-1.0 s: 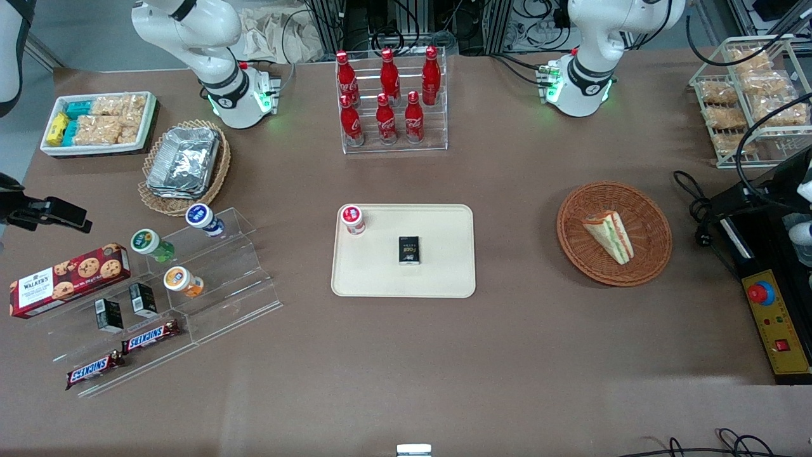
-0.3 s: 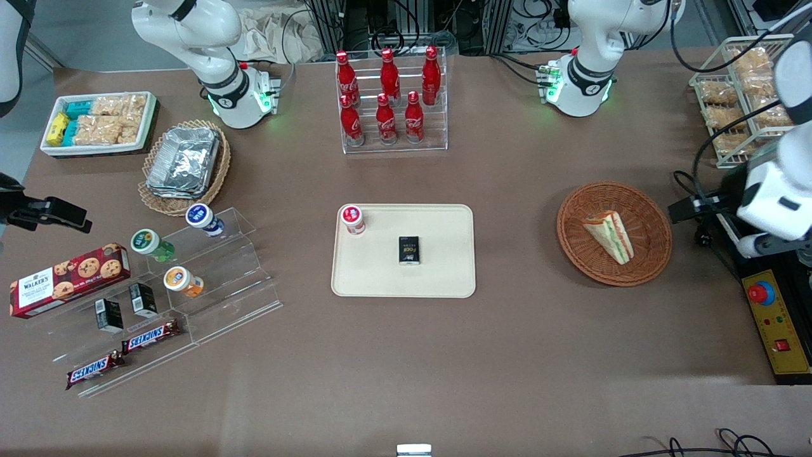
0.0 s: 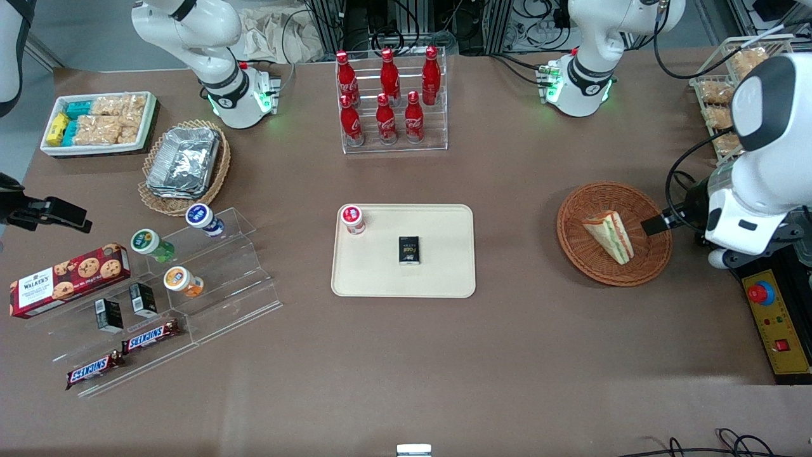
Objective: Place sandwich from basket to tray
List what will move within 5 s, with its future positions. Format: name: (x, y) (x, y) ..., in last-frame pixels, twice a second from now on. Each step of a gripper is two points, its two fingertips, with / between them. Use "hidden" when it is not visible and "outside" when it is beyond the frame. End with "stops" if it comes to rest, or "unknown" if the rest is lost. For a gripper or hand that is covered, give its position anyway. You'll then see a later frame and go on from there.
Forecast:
wrapped triangular sandwich: (610, 236) (610, 236) (610, 236) (610, 236) (611, 236) (614, 235) (617, 235) (635, 231) (566, 239) (510, 247) (466, 251)
gripper: (646, 229)/(687, 211) (622, 227)/(652, 209) (606, 232)/(633, 216) (601, 240)/(627, 223) (594, 241)/(616, 227) (598, 239)/(609, 233) (607, 230)/(616, 226) (625, 221)/(637, 221) (554, 226)/(566, 226) (477, 239)/(487, 239) (458, 242)/(467, 243)

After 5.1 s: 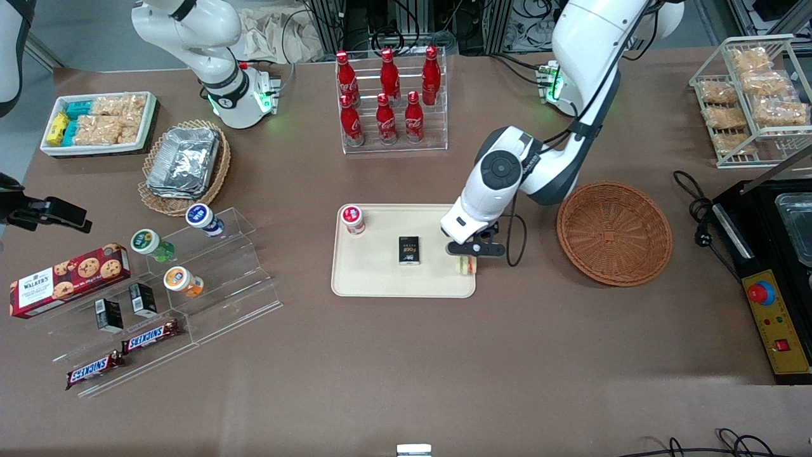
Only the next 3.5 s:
gripper: (457, 240)/(466, 241) (449, 235)/(457, 236) (452, 241)/(463, 242) (442, 242)/(474, 243) (467, 246)/(503, 244) (550, 249)/(594, 244) (649, 258)/(697, 252) (662, 252)/(714, 250)

